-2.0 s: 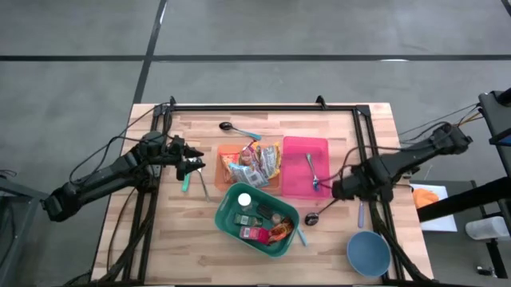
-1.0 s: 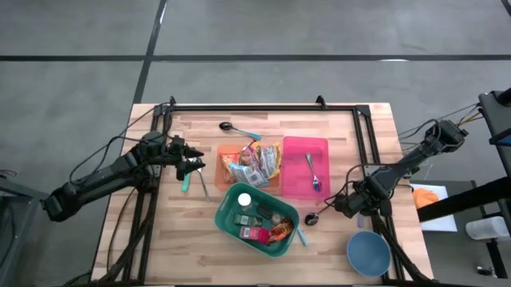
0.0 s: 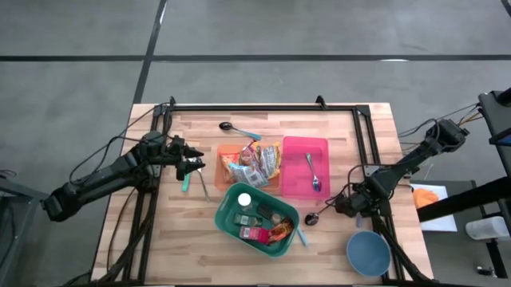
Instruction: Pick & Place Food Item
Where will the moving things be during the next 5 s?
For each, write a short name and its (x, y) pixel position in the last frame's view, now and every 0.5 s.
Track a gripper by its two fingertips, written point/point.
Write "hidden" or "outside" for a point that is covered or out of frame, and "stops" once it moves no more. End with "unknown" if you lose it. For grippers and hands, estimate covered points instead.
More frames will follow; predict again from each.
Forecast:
lavender-handled spoon: (359, 207) hidden hidden (350, 202) (350, 202) (350, 202) hidden hidden hidden (320, 157) (310, 166)
robot's right gripper: (353, 216)/(361, 217) (343, 213)/(350, 214) (346, 211)/(354, 212) (346, 211)/(353, 212) (347, 212)/(349, 212) (347, 212)/(349, 212) (346, 212)/(348, 213) (345, 200)/(348, 201) (331, 177)/(333, 177) (312, 165)/(315, 165) (306, 176)/(308, 176)

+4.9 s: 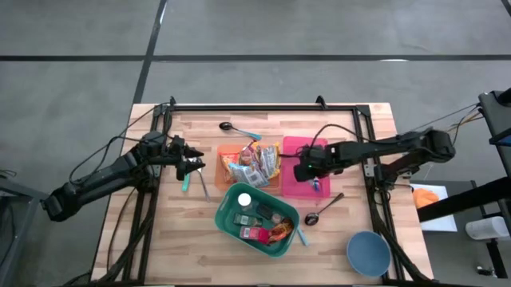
robot's right gripper: (307, 175)/(309, 174) (303, 182)/(306, 181) (301, 181)/(306, 180) (299, 172)/(307, 169) (307, 174)/(310, 166) (322, 200)/(320, 189) (327, 221)/(323, 211) (326, 222)/(322, 212) (324, 220)/(321, 210) (323, 222)/(320, 212) (323, 221)/(320, 215)

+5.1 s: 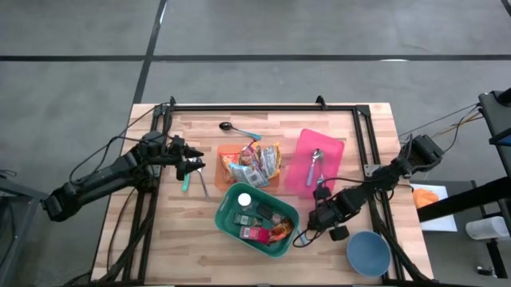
black metal spoon: hidden (323, 213) (323, 209) (322, 199) (325, 176) (324, 167) stops
robot's right gripper: (323, 221)/(321, 216) (322, 218)/(322, 218) (322, 218)/(322, 217) (322, 211)/(322, 210) (323, 172)/(323, 172) (323, 159)/(323, 159) (322, 166)/(322, 166) (320, 172)/(320, 172) (321, 169)/(321, 169) (321, 165)/(321, 165) (319, 164)/(323, 166)

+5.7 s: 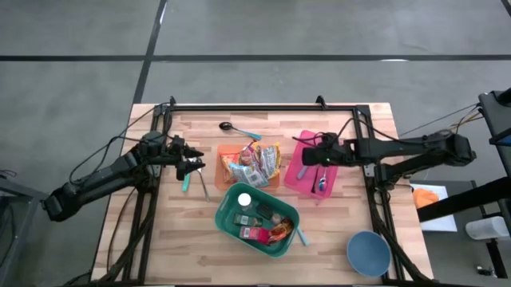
robot's right gripper: (306, 156)/(312, 156) (305, 175)/(310, 173) (319, 211)/(325, 208) (312, 230)/(317, 225) (304, 242)/(308, 237) (296, 239)/(301, 234) (294, 242)/(304, 232) (294, 241)/(303, 232) (293, 242)/(302, 234) (297, 241)/(303, 236) (301, 239)/(302, 238)

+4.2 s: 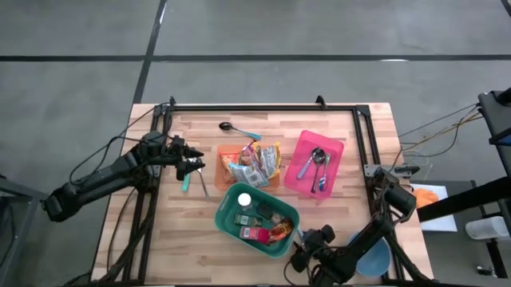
light-blue-handled spoon: (299, 232) (299, 232) (299, 231) (302, 224) (305, 217) (308, 208) (312, 189) (316, 170) (313, 165) (304, 169) (299, 172)
robot's right gripper: (294, 243)/(303, 235) (299, 240)/(303, 237) (300, 239)/(303, 238) (301, 239)/(303, 238) (306, 237)/(307, 236) (317, 220)/(319, 218) (325, 191)/(327, 190) (318, 174)/(320, 175) (311, 172)/(313, 172) (301, 175)/(306, 176) (298, 173)/(304, 175)

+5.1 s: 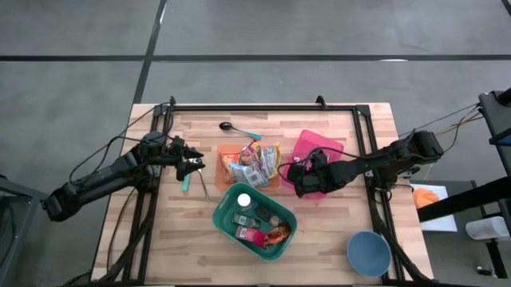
robot's left gripper: (204, 156)/(205, 166) (204, 156)/(205, 166) (204, 156)/(205, 166) (204, 157)/(205, 167) (204, 157)/(205, 167) (204, 157)/(205, 167) (204, 157)/(205, 167) (203, 161)/(205, 164) (205, 143)/(207, 147) (206, 135)/(216, 133) (195, 164)/(206, 157)
robot's right gripper: (298, 172)/(305, 173) (306, 157)/(313, 156) (315, 164)/(319, 157) (329, 176)/(327, 167) stops

